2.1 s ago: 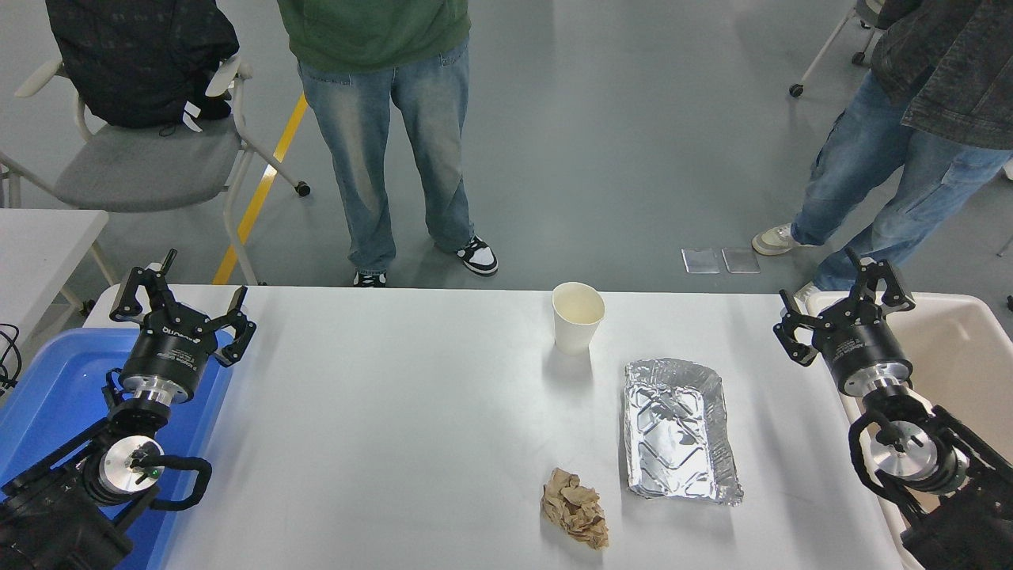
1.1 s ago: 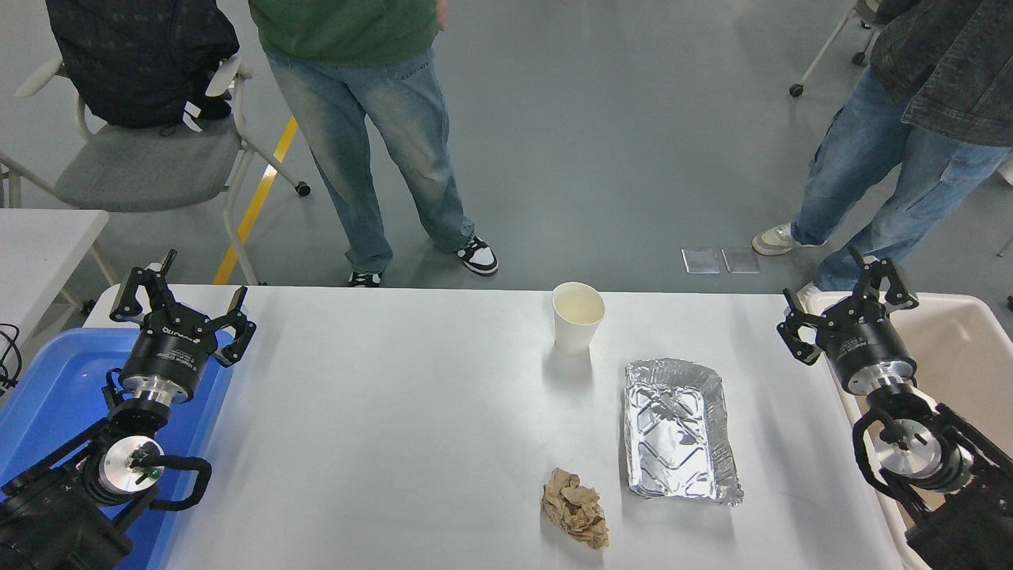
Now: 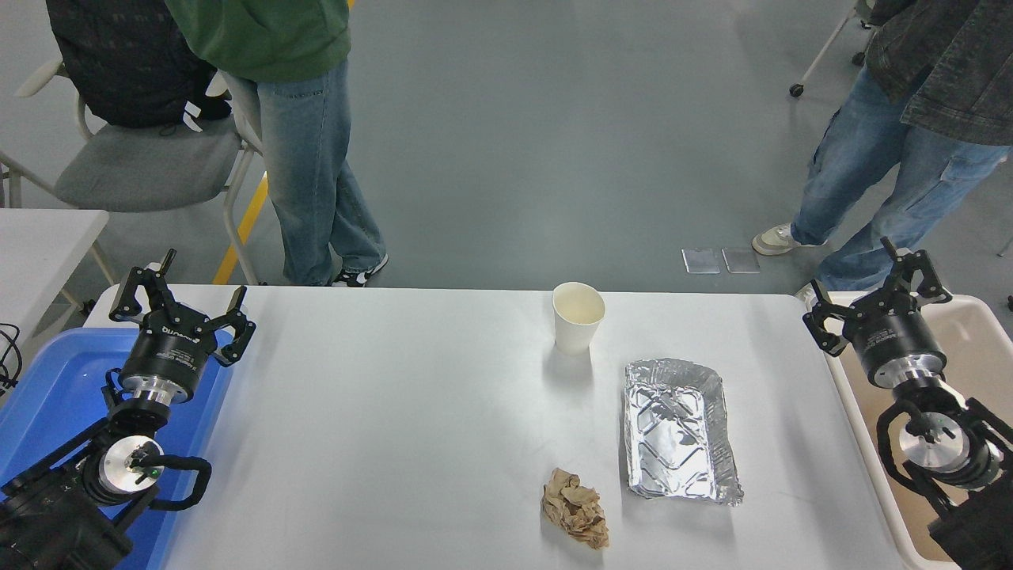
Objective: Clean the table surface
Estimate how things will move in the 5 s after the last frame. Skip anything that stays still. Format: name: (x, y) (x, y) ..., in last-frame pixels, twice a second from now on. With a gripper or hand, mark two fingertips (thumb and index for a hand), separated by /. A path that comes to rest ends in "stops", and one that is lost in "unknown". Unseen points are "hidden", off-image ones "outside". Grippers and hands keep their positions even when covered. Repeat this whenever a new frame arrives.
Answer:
right gripper: (814, 282)/(885, 241) (803, 277)/(875, 236) (796, 282)/(866, 241) (793, 285)/(851, 236) (782, 285)/(817, 223) (760, 277)/(771, 212) (727, 299)/(698, 248) (677, 292)/(635, 250) (624, 263)/(595, 255) (603, 275)/(581, 261) (602, 282)/(582, 266)

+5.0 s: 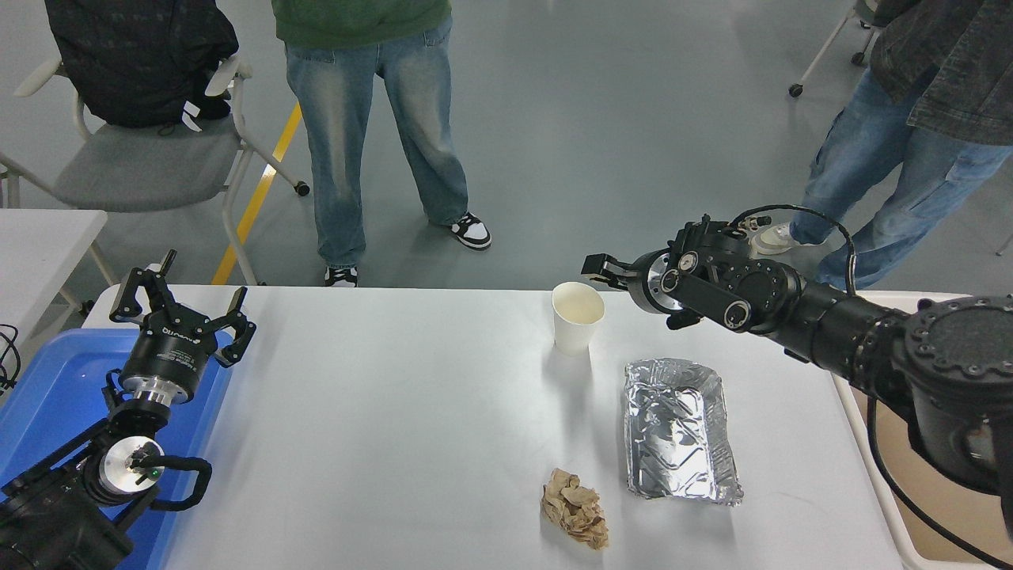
white paper cup: (578, 317) (578, 317) (578, 317) (577, 317) (576, 317) (576, 317) (575, 318) (571, 323) (562, 320) (524, 312) (604, 275)
right gripper: (602, 282)/(582, 266) (607, 286)/(589, 275) (584, 294)/(564, 281) (584, 307)/(564, 295) (584, 315)/(568, 303) (582, 315)/(575, 305) (579, 318)/(576, 309) (579, 323)/(577, 315) (571, 315)/(570, 307) (542, 299)/(540, 290) (633, 264)/(634, 251)

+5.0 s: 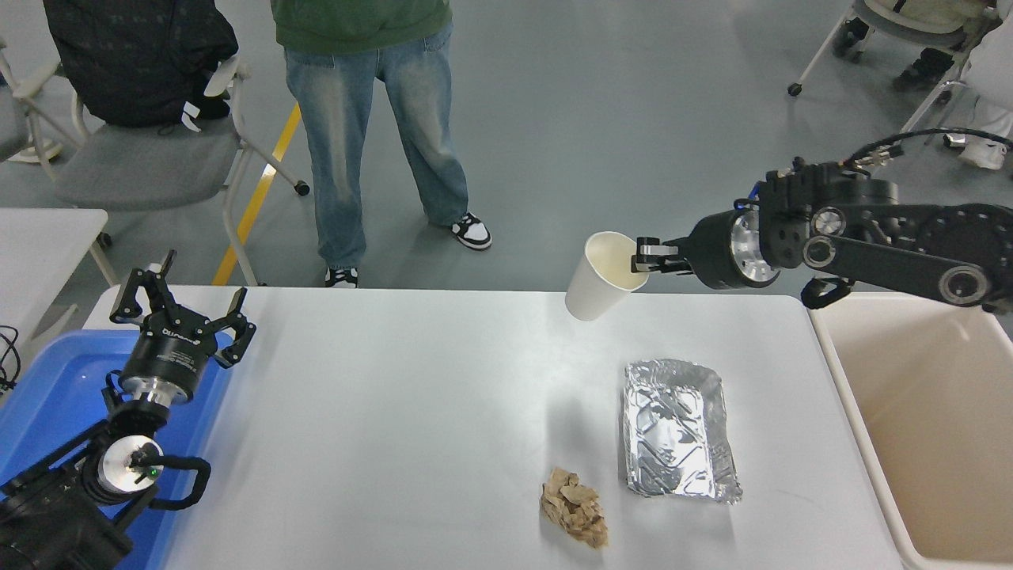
white paper cup: (606, 274) (743, 269) (894, 304) (978, 361) (985, 406) (976, 417) (932, 454) (890, 496) hidden hidden hidden
right gripper: (635, 263)/(636, 250) (778, 263)/(783, 254) outside outside outside (970, 424)/(977, 416) (967, 416)/(979, 405) (975, 401)/(989, 387) (983, 388)/(992, 374) outside (912, 354)/(933, 288)

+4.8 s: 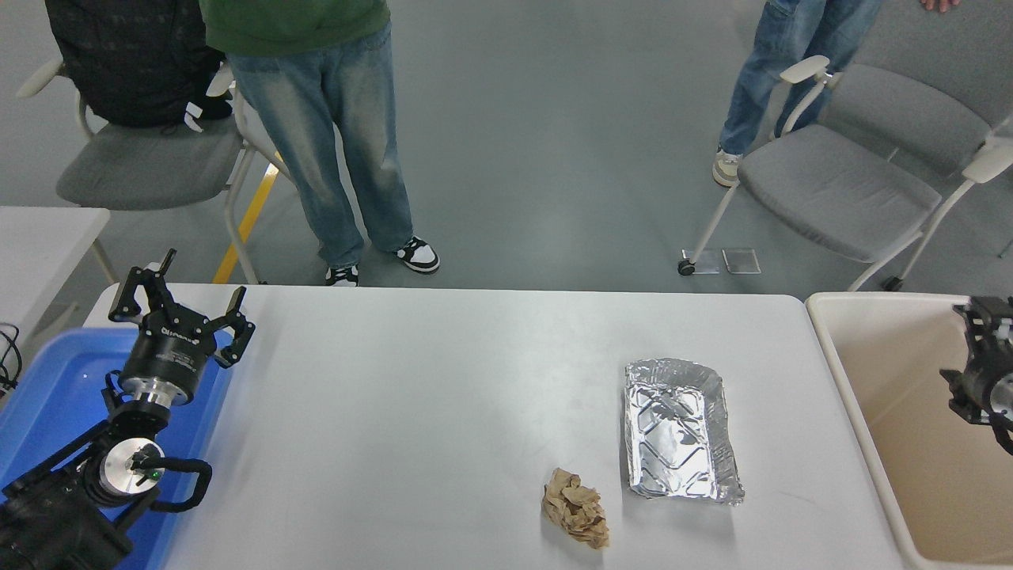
right gripper: (942, 374)/(956, 309) (864, 323)/(897, 256) (805, 288)/(854, 226) (791, 297)/(845, 242) (782, 302)/(838, 252) (759, 310)/(784, 247) (765, 336)/(742, 289) (764, 366)/(725, 339) (736, 398)/(706, 383) (712, 418)/(684, 406) (718, 429)/(692, 417)

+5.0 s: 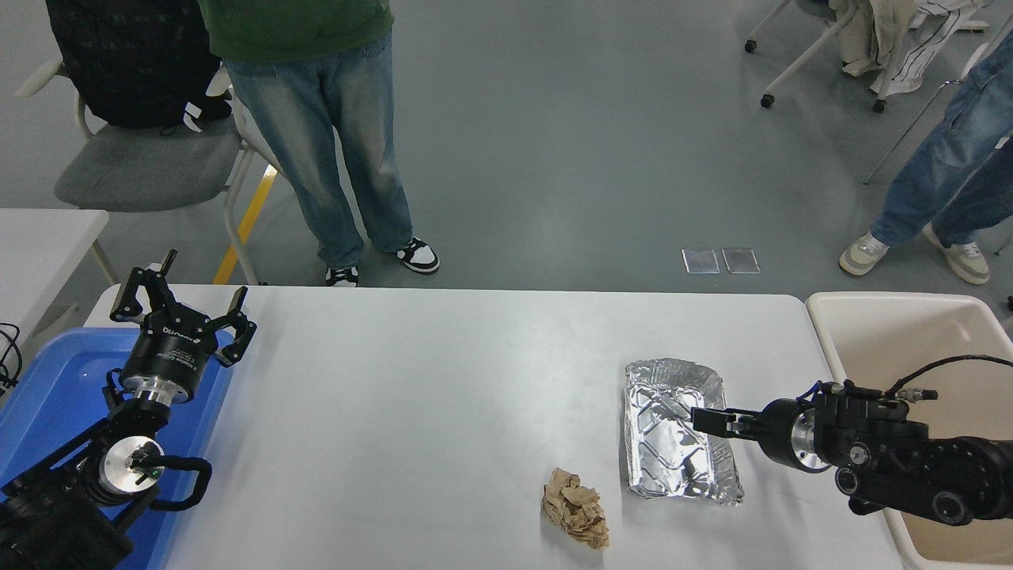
aluminum foil tray: (679, 431) (679, 431) (678, 433) (683, 436) (702, 416) (736, 388) (793, 351) (847, 317) (907, 298) (968, 317) (990, 364)
right gripper: (719, 429)/(692, 416) (712, 436)/(686, 423) (707, 438)/(695, 426) (711, 431)/(708, 421) (731, 408)/(729, 399) (765, 379)/(763, 370) (822, 342)/(821, 333) (876, 310)/(877, 302) (935, 298)/(938, 289) outside outside
left hand: outside outside outside outside outside outside outside outside (169, 16)/(163, 27) (283, 72)/(280, 113) (201, 24)/(196, 41)

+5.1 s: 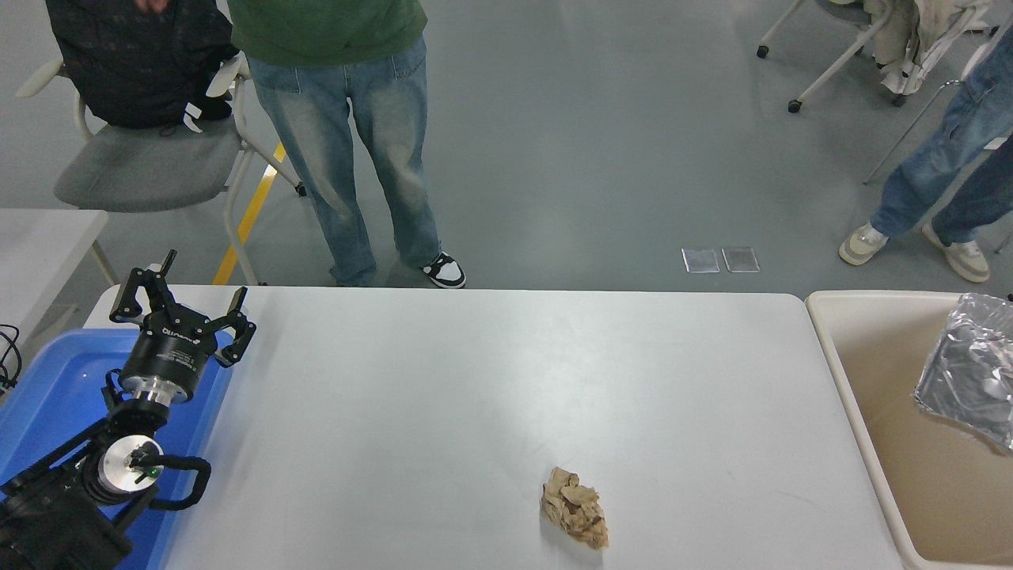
right gripper: outside outside outside outside outside outside outside (969, 352)/(996, 288) (866, 315)/(917, 256) (815, 319)/(873, 267) (821, 321)/(878, 271)
left hand: (165, 3)/(158, 11) (210, 45)/(197, 57) (231, 90)/(214, 98) outside (174, 90)/(168, 106) outside (242, 41)/(241, 80) (195, 25)/(185, 36) outside outside outside
right hand: outside outside (339, 68)/(372, 108) outside (480, 54)/(495, 71) outside (329, 36)/(340, 95) outside outside outside outside

